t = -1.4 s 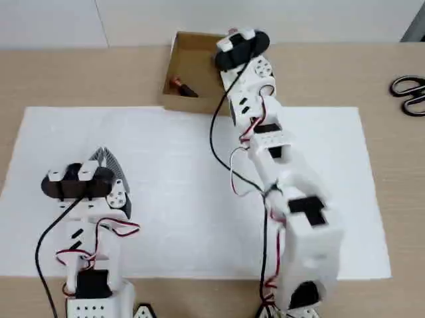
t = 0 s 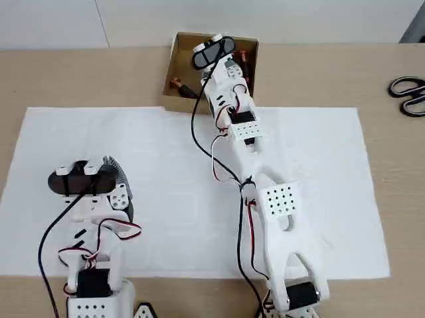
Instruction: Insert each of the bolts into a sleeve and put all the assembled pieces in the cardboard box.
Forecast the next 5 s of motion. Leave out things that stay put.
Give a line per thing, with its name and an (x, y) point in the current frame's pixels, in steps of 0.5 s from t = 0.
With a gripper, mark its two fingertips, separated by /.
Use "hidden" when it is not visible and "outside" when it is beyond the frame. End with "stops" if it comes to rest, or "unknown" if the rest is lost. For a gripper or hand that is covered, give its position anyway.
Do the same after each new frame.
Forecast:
cardboard box: (211, 74) (211, 78) (212, 82) stops
copper bolt in black sleeve: (185, 89) (185, 94) (185, 98) stops
copper bolt in black sleeve: (245, 67) hidden hidden hidden hidden (247, 78) stops
left gripper: (104, 157)/(109, 156) (104, 157)/(109, 156) (104, 157)/(109, 156) (104, 157)/(109, 156) (104, 157)/(109, 156) (104, 157)/(109, 156) (112, 161)/(116, 160) (124, 167)/(129, 167) (136, 174)/(141, 173) stops
right gripper: (203, 58)/(216, 53) (203, 67)/(217, 61) (204, 76)/(219, 69) (204, 91)/(219, 84) (204, 116)/(216, 107) (203, 140)/(214, 130) (218, 156)/(227, 148) (243, 168)/(252, 162) (268, 179)/(276, 176) (276, 180)/(283, 178) (281, 182)/(288, 180)

